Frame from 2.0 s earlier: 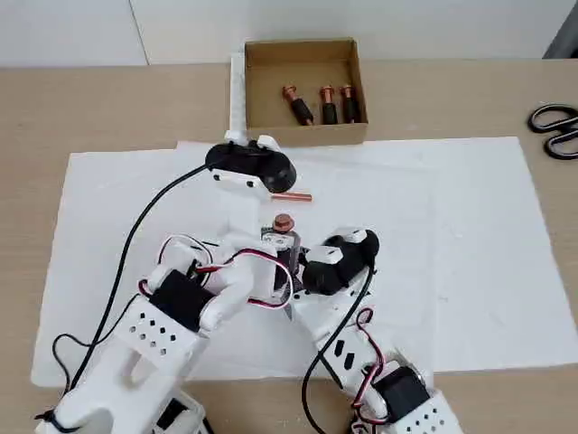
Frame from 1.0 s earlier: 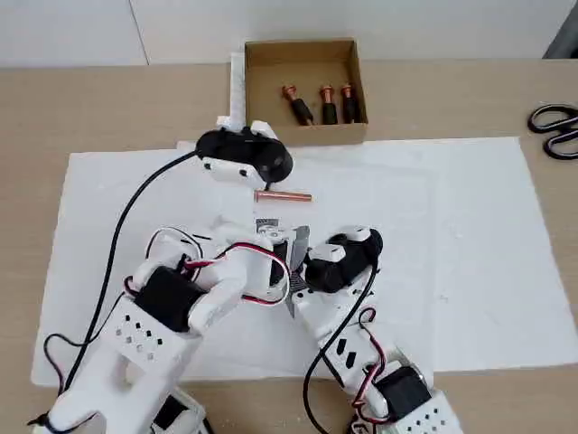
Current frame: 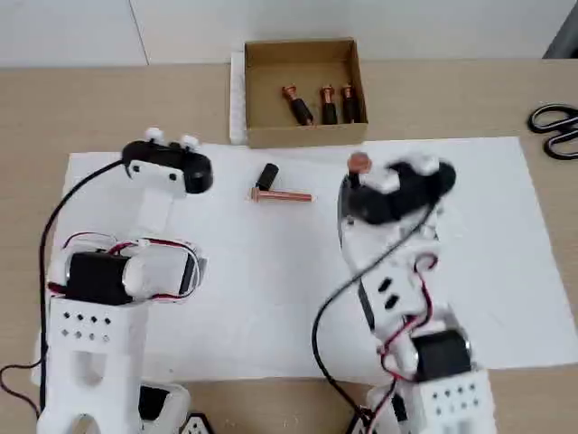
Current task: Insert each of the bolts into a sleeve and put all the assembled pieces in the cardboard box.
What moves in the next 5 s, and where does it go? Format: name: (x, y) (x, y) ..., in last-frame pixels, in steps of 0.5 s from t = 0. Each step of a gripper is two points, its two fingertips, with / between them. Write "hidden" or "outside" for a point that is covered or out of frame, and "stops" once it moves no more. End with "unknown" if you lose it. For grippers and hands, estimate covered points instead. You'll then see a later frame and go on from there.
copper bolt: (358, 175) (321, 63) hidden hidden hidden hidden hidden hidden hidden hidden hidden
black sleeve: (356, 181) (322, 67) hidden hidden hidden hidden hidden hidden hidden hidden hidden
left gripper: (191, 257)/(205, 259) (190, 258)/(204, 260) (185, 257)/(200, 259) (181, 256)/(195, 258) (179, 256)/(193, 258) (163, 253)/(179, 255) (116, 253)/(142, 252) (69, 257)/(109, 255) stops
right gripper: (346, 178)/(367, 177) (312, 68)/(332, 62) (296, 79)/(315, 74) (280, 91)/(298, 86) (272, 94)/(298, 86) (275, 99)/(307, 91) (270, 122)/(304, 118) (256, 158)/(288, 157) (255, 174)/(283, 176) (254, 176)/(278, 178) (254, 178)/(274, 180)

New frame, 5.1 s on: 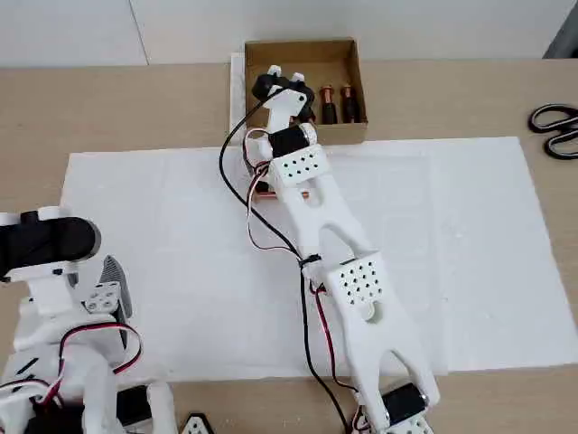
black sleeve: (263, 181) hidden hidden (327, 172) (339, 210) (354, 216) (359, 221) (360, 226) stops
right gripper: (254, 178)/(273, 180) (283, 155)/(303, 157) (308, 139)/(328, 141) (316, 167)/(338, 166) (327, 203)/(349, 202) (342, 210)/(365, 208) (344, 220)/(370, 214) (344, 231)/(373, 221) (351, 228)/(376, 220) (351, 224)/(377, 218) (351, 233)/(375, 222)

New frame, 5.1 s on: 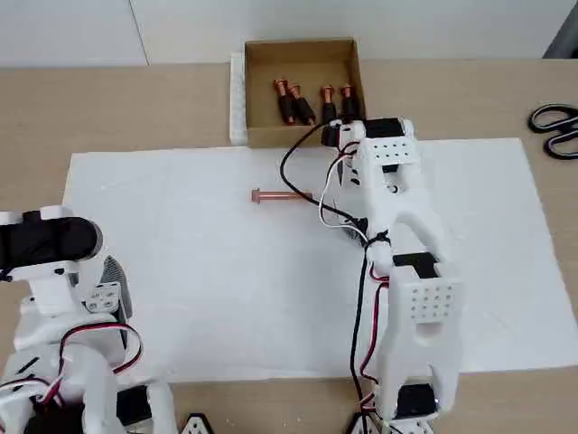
copper bolt: (282, 195) (282, 195) (282, 195) (282, 195) (282, 195) (282, 195) (282, 195) (283, 194) (281, 203) (283, 203) (250, 195)
black sleeve: (363, 228) (371, 220) (380, 212) (396, 193) (402, 207) (430, 210) stops
left gripper: (69, 258)/(109, 256) (67, 252)/(108, 250) (65, 247)/(106, 245) (56, 207)/(101, 202) (230, 169)/(262, 172) (266, 211)/(293, 194) (266, 212)/(284, 187) (261, 206)/(275, 186) (264, 205)/(273, 193) (268, 200)/(275, 191) (246, 179)/(258, 180)
right gripper: (351, 235)/(374, 223) (360, 224)/(382, 215) (368, 212)/(391, 207) (384, 187)/(406, 187) (391, 201)/(414, 202) (420, 202)/(443, 205) stops

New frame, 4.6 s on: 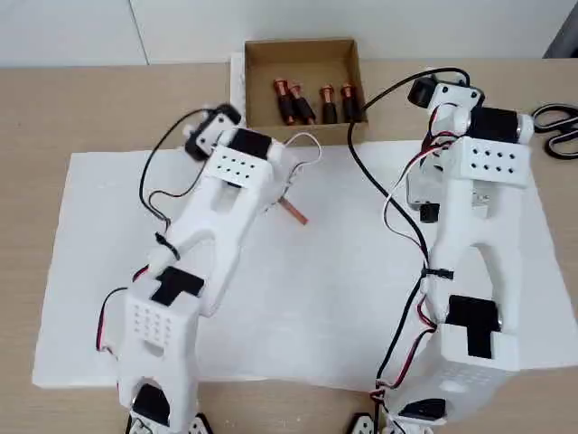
copper bolt: (284, 203) (241, 193) (223, 185) (228, 166) (233, 146) (255, 145) (288, 168) (298, 181) (307, 195) (311, 200) (314, 204)
black sleeve: (430, 210) (430, 210) (411, 202) (389, 215) (366, 227) (340, 239) (320, 246) (320, 252) (320, 258) stops
left gripper: (269, 198)/(276, 190) (240, 175)/(253, 177) (222, 164)/(238, 167) (225, 150)/(240, 153) (227, 137)/(243, 139) (248, 141)/(265, 142) (282, 164)/(299, 166) (291, 178)/(308, 179) (301, 192)/(317, 193) (304, 197)/(321, 198) (308, 200)/(324, 202)
right gripper: (420, 202)/(443, 205) (420, 202)/(443, 205) (399, 193)/(422, 195) (377, 206)/(399, 207) (355, 219)/(377, 218) (328, 233)/(349, 230) (306, 244)/(328, 238) (304, 247)/(326, 242) (302, 251)/(325, 245) stops

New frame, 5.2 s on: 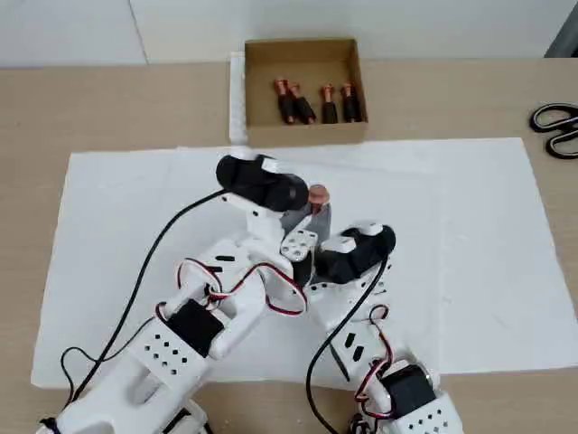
copper bolt: (316, 206) (319, 209) (317, 219) (315, 229) (314, 239) (314, 249) (340, 246) (380, 209) (358, 117) (307, 71) (272, 75)
black sleeve: (320, 260) (320, 260) (319, 260) (319, 260) (318, 260) (317, 258) (342, 250) (381, 214) (358, 120) (308, 74) (273, 79)
left gripper: (310, 203)/(327, 204) (312, 206)/(329, 208) (311, 215)/(326, 217) (309, 223)/(324, 227) (298, 226)/(316, 230) (253, 208)/(286, 210) (171, 206)/(197, 205) (121, 220)/(137, 217) (117, 231)/(133, 228) (119, 234)/(134, 232) (120, 236)/(135, 234)
right gripper: (302, 252)/(324, 247) (302, 252)/(324, 247) (302, 252)/(324, 247) (302, 252)/(324, 247) (302, 252)/(324, 247) (301, 252)/(324, 247) (327, 242)/(351, 240) (366, 199)/(392, 203) (344, 110)/(370, 111) (296, 70)/(319, 67) (263, 77)/(283, 72)

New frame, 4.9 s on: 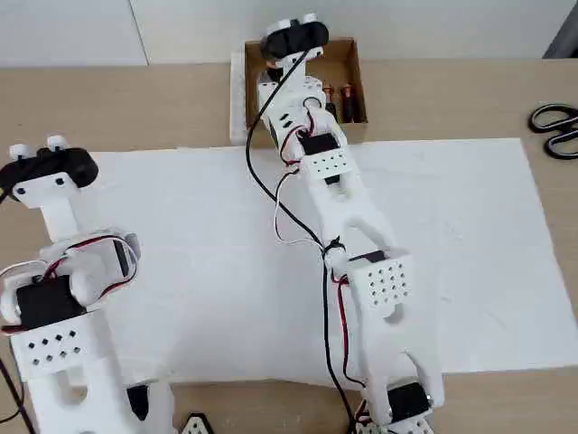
copper bolt: (273, 72) (267, 86) (267, 89) (266, 89) hidden (260, 108) stops
black sleeve: (275, 76) (269, 89) (269, 93) (268, 93) hidden (261, 114) stops
left gripper: (120, 236)/(135, 234) (120, 236)/(135, 234) (120, 236)/(135, 234) (120, 236)/(135, 234) (116, 231)/(132, 228) (105, 217)/(124, 213) (90, 221)/(118, 213) (74, 224)/(111, 212) (66, 226)/(109, 212) (78, 230)/(119, 220) (90, 233)/(128, 228)
right gripper: (264, 74)/(284, 70) (258, 88)/(279, 83) (258, 91)/(279, 86) (256, 88)/(284, 84) (267, 62)/(305, 61) (297, 13)/(340, 11) (369, 17)/(418, 19) (442, 20)/(497, 28) (472, 54)/(538, 59) (455, 115)/(512, 119) (437, 175)/(486, 180)

